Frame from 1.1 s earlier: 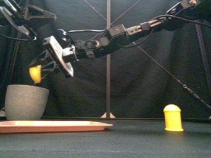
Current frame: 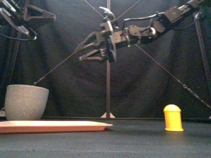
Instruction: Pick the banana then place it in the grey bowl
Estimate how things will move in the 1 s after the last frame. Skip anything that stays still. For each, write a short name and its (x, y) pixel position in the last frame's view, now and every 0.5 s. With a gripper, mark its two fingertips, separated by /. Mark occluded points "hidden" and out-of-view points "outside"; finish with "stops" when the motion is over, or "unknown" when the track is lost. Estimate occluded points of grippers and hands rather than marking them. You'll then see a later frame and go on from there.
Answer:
left gripper: (55, 16)/(55, 19) (55, 18)/(55, 21) (54, 21)/(54, 24)
right gripper: (75, 50)/(80, 59) (111, 35)/(110, 45) (140, 25)/(136, 35)

